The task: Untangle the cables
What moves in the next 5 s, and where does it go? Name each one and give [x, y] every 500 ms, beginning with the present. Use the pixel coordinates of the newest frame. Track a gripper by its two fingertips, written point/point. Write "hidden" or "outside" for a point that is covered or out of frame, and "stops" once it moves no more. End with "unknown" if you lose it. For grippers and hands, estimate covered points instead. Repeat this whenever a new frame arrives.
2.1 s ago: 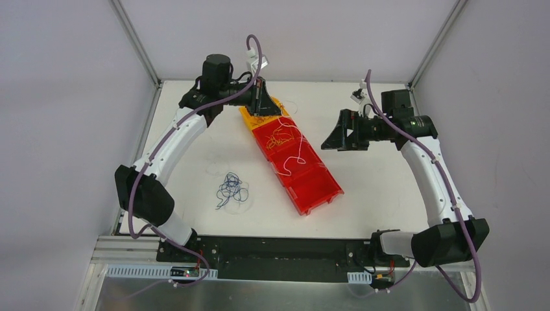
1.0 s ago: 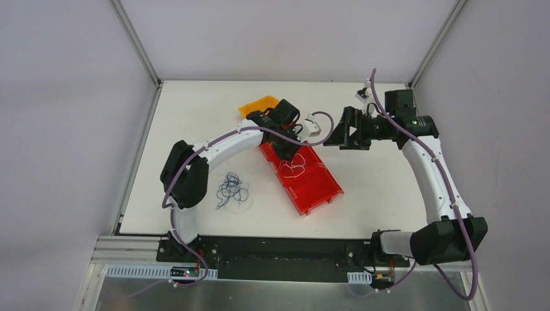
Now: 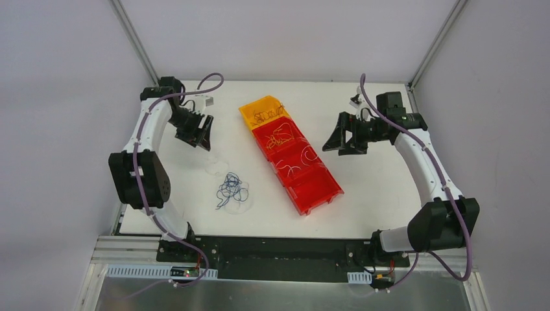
long white cable: [227, 182] [227, 174] [222, 146] [205, 97] [188, 55] [203, 48] [222, 49] [243, 53] [250, 52] [261, 57] [273, 61]
white cable: [238, 198] [238, 198] [236, 191] [227, 164] [216, 137] [212, 131] [237, 128] [265, 139] [267, 143] [271, 142] [276, 141]
long blue cable: [231, 190] [231, 190] [231, 187] [229, 173] [226, 159] [226, 153] stops
short blue cable: [230, 191] [230, 191] [231, 188] [232, 176] [232, 162] [229, 157] stops
robot's left gripper: [197, 144]/[210, 149] [209, 157]/[215, 160] [201, 101]/[203, 102] [200, 52]/[202, 53] outside outside outside outside [231, 30]/[232, 30] [250, 39]/[251, 39] [255, 43]/[256, 43]
robot's right gripper: [323, 149]/[338, 152] [323, 150]/[338, 154] [323, 149]/[337, 153] [322, 148]/[335, 151] [314, 151]/[327, 152] [294, 146]/[306, 143] [275, 132]/[286, 127] [243, 113]/[251, 108] [266, 115]/[266, 115] [283, 105]/[283, 105] [284, 93]/[284, 93]

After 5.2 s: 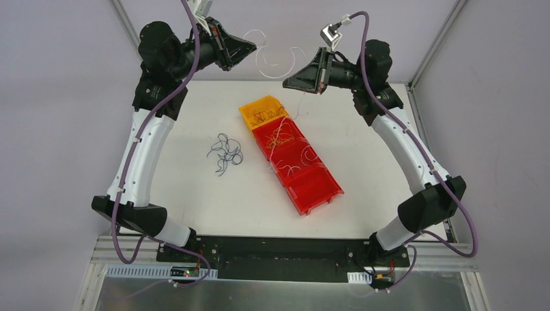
long white cable: [278, 64] [282, 64] [280, 68] [258, 72] [268, 56] [279, 55] [287, 69] [280, 110] [283, 126] [286, 141] [285, 149]
white cable: [278, 141] [279, 141] [279, 147] [275, 147] [279, 144] [287, 143] [297, 145] [300, 156] stops
robot's left gripper: [255, 43]/[255, 43] [255, 42]/[256, 43] [252, 45]/[253, 45] [245, 52]/[246, 53] [224, 39]/[225, 40] [233, 27]/[234, 27] [244, 48]/[245, 48] [255, 87]/[256, 88] [272, 116]/[273, 117] [264, 123]/[265, 124] [233, 106]/[234, 106]
robot's right gripper: [283, 83]/[283, 83] [294, 75]/[294, 75] [282, 78]/[282, 78] [252, 127]/[252, 127] [266, 94]/[266, 94] [308, 48]/[308, 48] [301, 76]/[301, 76] [292, 113]/[292, 113] [296, 124]/[298, 135] [304, 146]/[313, 157] [309, 142]/[319, 152]

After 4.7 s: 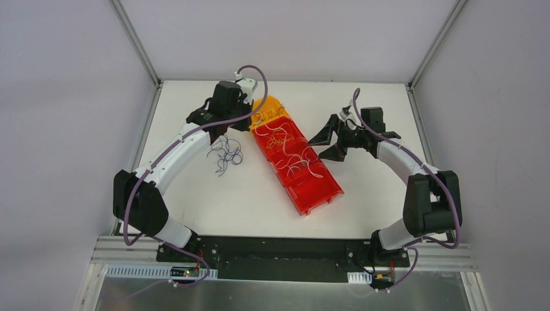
long white cable: [288, 149] [283, 149] [285, 148] [286, 148] [285, 143] [293, 152] [296, 162] stops
robot's left gripper: [249, 121]/[250, 121] [253, 108]/[254, 108] [262, 110]/[263, 110] [263, 110]/[264, 111] [267, 113]/[268, 113] [286, 133]/[287, 134] [289, 153]/[292, 155] [263, 123]/[277, 132] [216, 125]/[231, 128] [213, 125]/[228, 127] [201, 136]/[214, 134]
robot's right gripper: [308, 143]/[318, 155] [313, 151]/[319, 156] [308, 164]/[315, 166] [301, 162]/[303, 162] [292, 152]/[292, 152] [308, 141]/[318, 144] [315, 146]/[322, 150] [309, 148]/[315, 152] [303, 160]/[310, 161] [292, 166]/[292, 166] [290, 158]/[298, 158]

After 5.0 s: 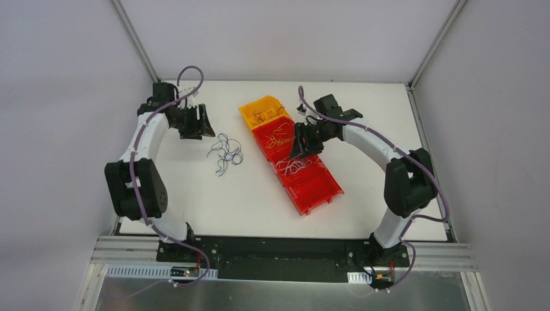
long blue cable: [226, 153] [226, 153] [235, 146] [239, 139] [242, 126] [243, 125] [241, 120] [212, 91] [177, 80] [212, 75] [208, 78]
short blue cable: [229, 157] [229, 157] [236, 157] [243, 160] [249, 151] [250, 155] [251, 151] [230, 123] [169, 121] [250, 122] [233, 152]
robot's left gripper: [202, 136]/[214, 134] [213, 146]/[224, 147] [224, 147]/[224, 147] [228, 128]/[229, 129] [230, 113]/[231, 114] [234, 112]/[234, 113] [234, 108]/[235, 109] [188, 76]/[189, 76] [182, 62]/[183, 62] [193, 53]/[194, 53] [196, 43]/[197, 43]
robot's right gripper: [290, 158]/[298, 157] [282, 140]/[297, 139] [278, 141]/[292, 142] [268, 148]/[282, 148] [257, 146]/[270, 146] [248, 139]/[259, 138] [243, 139]/[244, 139] [286, 117]/[286, 117] [298, 121]/[309, 121] [246, 146]/[258, 135] [232, 141]/[247, 129]

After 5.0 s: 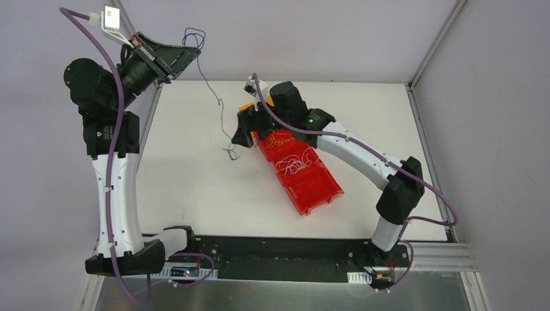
long blue cable: [209, 79] [203, 62] [222, 69] [249, 92] [307, 162] [311, 172] [309, 169] [309, 181] stops
short blue cable: [232, 151] [243, 160] [249, 157] stops
robot's left gripper: [197, 46]/[197, 45] [194, 32]/[194, 32] [163, 41]/[164, 41] [218, 91]/[219, 91] [300, 166]/[300, 167] [302, 177]/[302, 178] [303, 162]/[303, 163] [306, 179]/[307, 180] [303, 181]/[303, 182] [278, 150]/[284, 163] [235, 149]/[248, 165]
robot's right gripper: [232, 141]/[247, 129] [221, 133]/[223, 130] [249, 117]/[249, 117] [270, 105]/[270, 105] [315, 174]/[315, 174] [309, 166]/[309, 166] [306, 175]/[306, 175] [312, 182]/[322, 182] [324, 179]/[336, 180] stops

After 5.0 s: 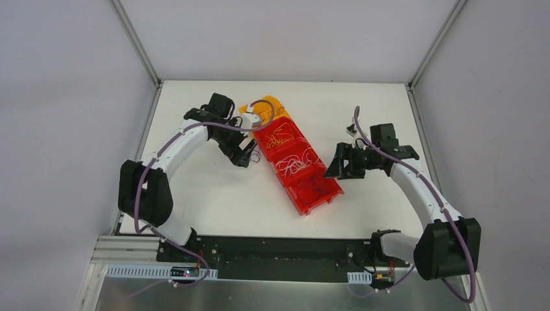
short blue cable: [252, 156] [252, 157] [263, 141] [304, 141] [307, 178] [305, 187] hidden hidden [308, 196] [309, 194] [312, 191]
robot's left gripper: [236, 149]/[248, 165] [252, 160]/[253, 161] [254, 117]/[254, 119] [310, 157]/[310, 158] [306, 182]/[306, 183] [302, 192]/[302, 193] [297, 205]/[297, 206] [304, 180]/[303, 192] [253, 133]/[263, 148] [229, 140]/[243, 152] [229, 139]/[243, 151]
robot's right gripper: [324, 175]/[337, 177] [324, 175]/[337, 177] [326, 172]/[339, 173] [341, 167]/[354, 169] [346, 165]/[352, 167] [341, 167]/[346, 170] [332, 165]/[338, 167] [331, 166]/[337, 169] [307, 185]/[316, 183] [300, 198]/[301, 198] [307, 191]/[307, 191]

